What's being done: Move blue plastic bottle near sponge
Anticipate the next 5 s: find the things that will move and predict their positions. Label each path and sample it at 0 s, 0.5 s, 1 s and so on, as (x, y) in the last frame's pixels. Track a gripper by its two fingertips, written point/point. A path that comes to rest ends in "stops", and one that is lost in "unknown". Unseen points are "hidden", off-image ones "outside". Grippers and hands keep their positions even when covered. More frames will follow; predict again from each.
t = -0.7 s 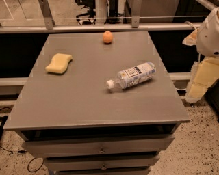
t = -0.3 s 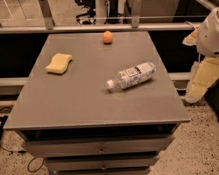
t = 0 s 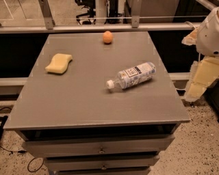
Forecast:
clear plastic bottle with blue label: (132, 76) (132, 76) (132, 76) (132, 76) (132, 76) (128, 74) (124, 73) (121, 70) (121, 66) (119, 63) (111, 56)
robot gripper with yellow fingers: (189, 99)/(182, 42) (180, 94)/(174, 44) (169, 92)/(164, 48) (158, 92)/(153, 53) (147, 91)/(142, 57) (143, 87)/(140, 60) (139, 83)/(137, 62) (136, 78)/(136, 61) (135, 75)/(136, 57) (131, 73)/(133, 56) (122, 66)/(125, 51)

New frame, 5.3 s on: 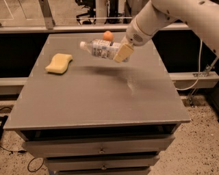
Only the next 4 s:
clear plastic bottle with blue label: (105, 50) (94, 45) (83, 44) (79, 45) (77, 48) (77, 48) (77, 49) stops
robot gripper with yellow fingers: (116, 61)/(119, 46) (104, 56)/(107, 42) (93, 53)/(96, 40) (87, 55)/(91, 42) (85, 57)/(89, 44) (82, 59)/(89, 42) (80, 61)/(90, 40) (81, 62)/(93, 38) (85, 61)/(98, 37)

